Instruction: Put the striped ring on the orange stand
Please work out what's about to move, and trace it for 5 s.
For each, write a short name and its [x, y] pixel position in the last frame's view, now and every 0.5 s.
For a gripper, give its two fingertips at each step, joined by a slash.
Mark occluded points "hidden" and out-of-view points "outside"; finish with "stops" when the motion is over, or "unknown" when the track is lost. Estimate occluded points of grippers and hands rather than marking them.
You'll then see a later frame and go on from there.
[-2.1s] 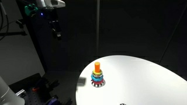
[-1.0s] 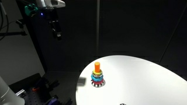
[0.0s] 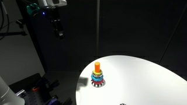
gripper: [62, 40]/[58, 38] [72, 34]/[68, 32] [83, 32]/[80, 29] [93, 38]/[89, 33] [102, 42]/[97, 36] [103, 42]/[98, 36] [106, 50]/[101, 43] [114, 67]/[109, 58] [119, 82]/[114, 71] [122, 95]/[116, 82] [123, 96]/[118, 83]

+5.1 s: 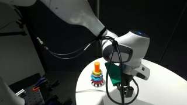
black and white striped ring: [123, 104] hidden hidden hidden hidden hidden [113, 104] stops
gripper: [123, 97]/[118, 83] [127, 104]/[121, 90] outside/[123, 99] outside/[124, 101] outside/[124, 102] outside/[127, 102] [129, 99]/[129, 98] [126, 103]/[122, 94] outside/[116, 92] outside/[112, 95] outside/[112, 97]

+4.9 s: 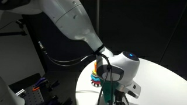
black and white striped ring: [113, 104] hidden hidden hidden [115, 88] [111, 76] [107, 63] [102, 61] [100, 60] [98, 61] [97, 62]
gripper: outside/[112, 96] outside/[111, 98] outside/[112, 99] outside/[115, 97] [120, 93]/[116, 85] [119, 78]/[115, 71] [111, 67]/[107, 61] [105, 63]/[102, 57] [103, 62]/[99, 57] [101, 64]/[98, 59] [99, 65]/[96, 59]

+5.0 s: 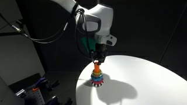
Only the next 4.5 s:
black and white striped ring: [97, 62] [98, 64] [98, 68] [97, 71] stops
gripper: [99, 65]/[96, 59] [100, 66]/[97, 61] [101, 66]/[97, 61] [100, 69]/[96, 61] [98, 74]/[92, 65] [96, 73]/[87, 63] [93, 66]/[86, 56] [90, 55]/[85, 47] [84, 45]/[80, 39] [82, 44]/[79, 38]

